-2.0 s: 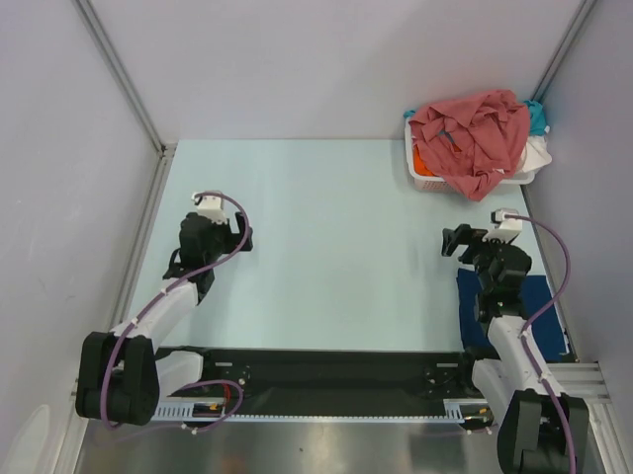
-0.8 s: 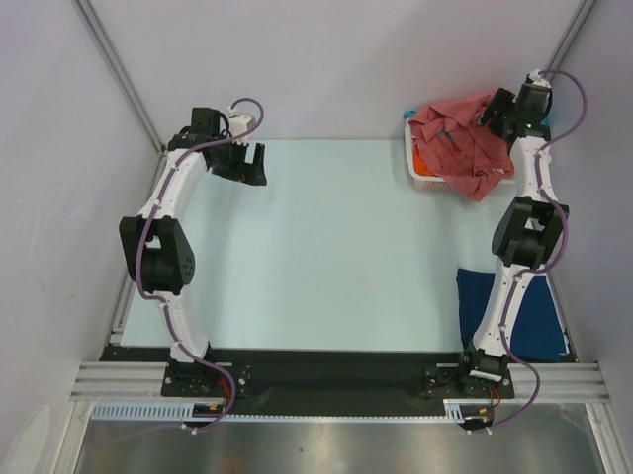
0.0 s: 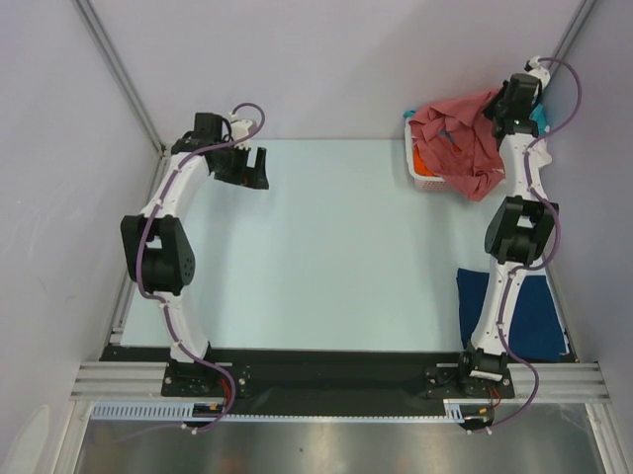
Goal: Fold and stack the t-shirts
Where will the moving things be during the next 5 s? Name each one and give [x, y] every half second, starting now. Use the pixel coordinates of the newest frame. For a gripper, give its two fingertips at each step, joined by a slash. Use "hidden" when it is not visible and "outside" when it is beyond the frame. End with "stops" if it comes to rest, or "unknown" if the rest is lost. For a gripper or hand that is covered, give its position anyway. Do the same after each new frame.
salmon red t-shirt: [469, 138] [467, 107] [342, 220] [304, 280] [319, 287] [324, 285] [322, 284] [288, 254] [251, 225] [333, 246] [329, 274]
robot's left gripper: [242, 181]/[268, 187] [234, 170]/[261, 180] [192, 169]/[224, 179] [225, 219]/[251, 234] [251, 252]/[272, 271] [266, 284]/[273, 292] [268, 284]/[268, 284] [210, 212]/[210, 212] [283, 185]/[283, 185] [279, 149]/[279, 149] [285, 205]/[285, 205]
robot's right gripper: [492, 105]/[492, 105] [504, 5]/[504, 5] [348, 47]/[348, 47] [361, 129]/[361, 129] [356, 182]/[377, 183] [315, 239]/[337, 242] [322, 245]/[322, 245] [357, 228]/[357, 228] [376, 231]/[376, 231] [396, 229]/[404, 232] [350, 257]/[375, 252]

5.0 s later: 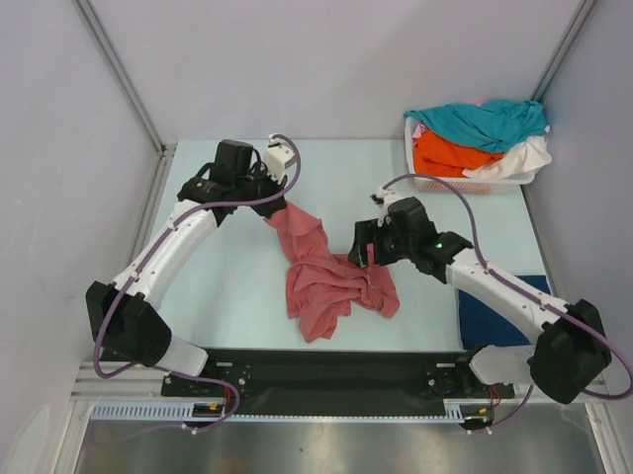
salmon red t-shirt: [328, 276] [328, 274] [327, 272] [318, 264] [270, 209] [273, 249] [283, 251] [283, 251] [283, 251] [296, 246] [330, 237]
robot's left gripper: [285, 205]/[285, 205] [275, 199]/[275, 199] [268, 196]/[268, 196] [243, 190]/[243, 190] [144, 138]/[144, 138] [159, 144]/[159, 144] [197, 158]/[223, 169] [192, 274]/[207, 300] [183, 271]/[198, 297] [194, 284]/[194, 284] [165, 209]/[165, 209]
robot's right gripper: [350, 257]/[375, 252] [335, 269]/[343, 266] [329, 275]/[337, 272] [337, 267]/[337, 267] [368, 222]/[368, 222] [391, 224]/[391, 224] [387, 194]/[403, 196] [391, 265]/[411, 268] [385, 282]/[402, 286] [390, 282]/[390, 282] [448, 190]/[448, 190]

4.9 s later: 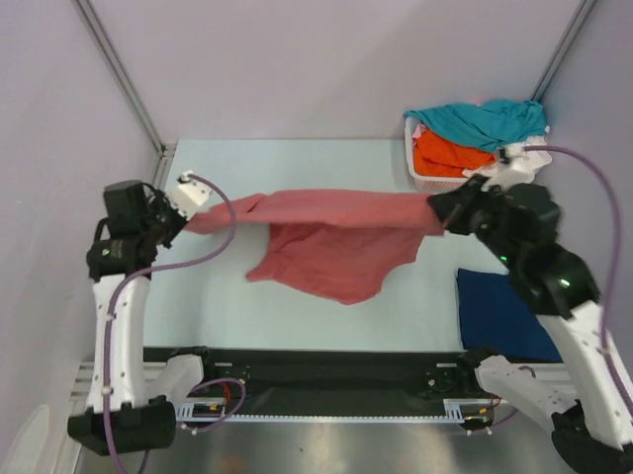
salmon red t-shirt: [329, 235] [331, 248] [308, 195] [289, 82] [303, 171] [313, 230] stops
robot's left gripper: [174, 218]/[174, 218] [132, 187]/[132, 187] [153, 121]/[153, 121] [123, 63]/[123, 63] [172, 200]/[172, 200] [184, 281]/[184, 281] [194, 273]/[194, 273] [200, 254]/[200, 254] [178, 227]/[198, 239] [183, 264]/[202, 285] [193, 270]/[199, 278]
robot's right gripper: [431, 197]/[431, 197] [510, 169]/[510, 169] [418, 71]/[418, 71] [423, 1]/[423, 1] [405, 170]/[405, 170] [414, 272]/[414, 272] [408, 268]/[408, 268] [407, 241]/[407, 241] [409, 228]/[426, 235] [415, 269]/[433, 277] [419, 282]/[420, 282]

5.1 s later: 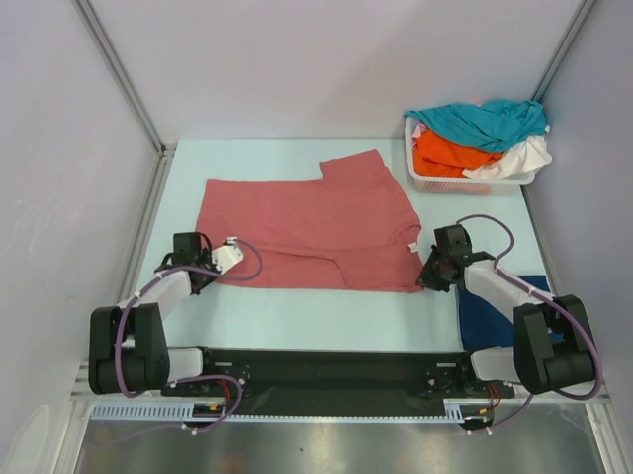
salmon red t-shirt: [312, 229] [318, 247] [318, 254] [318, 256] [318, 256] [318, 256] [318, 258] [313, 267] [313, 277] stops
robot's left gripper: [199, 278]/[199, 278] [200, 308]/[200, 308] [185, 246]/[205, 273] [188, 210]/[213, 213] [194, 209]/[218, 209] [212, 205]/[215, 205] [213, 204]/[213, 204] [202, 231]/[202, 231] [200, 241]/[200, 241] [199, 254]/[201, 255] [186, 246]/[201, 260]
robot's right gripper: [420, 283]/[420, 283] [432, 299]/[432, 299] [418, 238]/[435, 246] [381, 157]/[391, 158] [382, 181]/[396, 182] [386, 184]/[386, 184] [385, 186]/[385, 186] [406, 233]/[406, 233] [412, 256]/[412, 256] [413, 270]/[413, 270] [391, 249]/[409, 249]

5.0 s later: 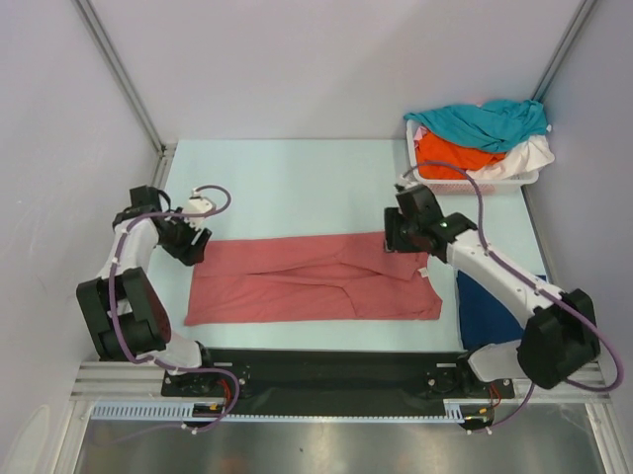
salmon red t-shirt: [313, 278] [313, 278] [313, 279] [313, 280] [313, 280] [313, 280] [311, 281] [309, 281] [305, 278] [307, 264] [322, 256]
robot's left gripper: [188, 246]/[203, 259] [189, 243]/[207, 253] [190, 245]/[208, 255] [189, 245]/[208, 255] [181, 240]/[204, 249] [195, 236]/[216, 245] [211, 251]/[211, 251] [199, 260]/[199, 260] [209, 287]/[209, 287] [242, 310]/[242, 310] [284, 319]/[284, 320]
robot's right gripper: [386, 246]/[403, 245] [331, 264]/[344, 254] [338, 257]/[338, 257] [342, 274]/[344, 271] [355, 249]/[373, 243] [413, 293]/[430, 299] [419, 303]/[435, 312] [423, 303]/[431, 307] [416, 277]/[416, 277] [384, 199]/[384, 199] [371, 171]/[371, 171]

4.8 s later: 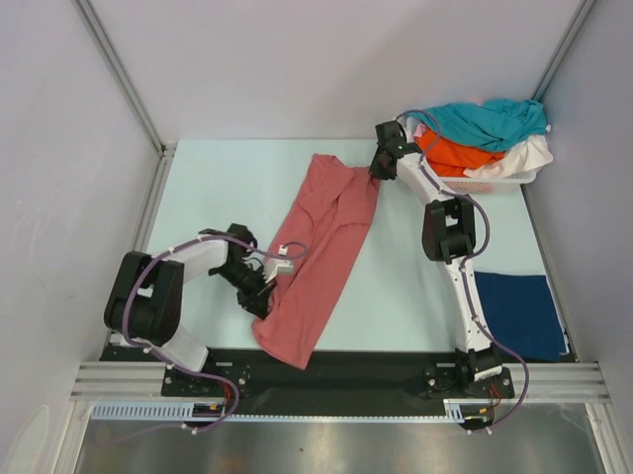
salmon red t-shirt: [319, 257] [327, 254] [328, 254] [328, 254] [327, 254] [333, 258] [333, 258] [333, 258] [333, 253] [333, 230] [332, 218]
robot's left gripper: [267, 317]/[267, 318] [294, 316]/[296, 326] [267, 300]/[272, 326] [248, 286]/[249, 322] [252, 288]/[253, 325] [270, 297]/[266, 332] [297, 335]/[277, 364] [301, 339]/[291, 352] [293, 344]/[293, 344] [303, 265]/[303, 265] [306, 224]/[306, 224]
robot's right gripper: [375, 177]/[375, 177] [362, 157]/[371, 161] [361, 133]/[379, 137] [360, 261]/[379, 264] [353, 309]/[361, 311] [378, 309]/[379, 309] [378, 328]/[391, 331] [372, 346]/[381, 348] [378, 347]/[378, 347] [373, 269]/[373, 269] [373, 226]/[373, 226]

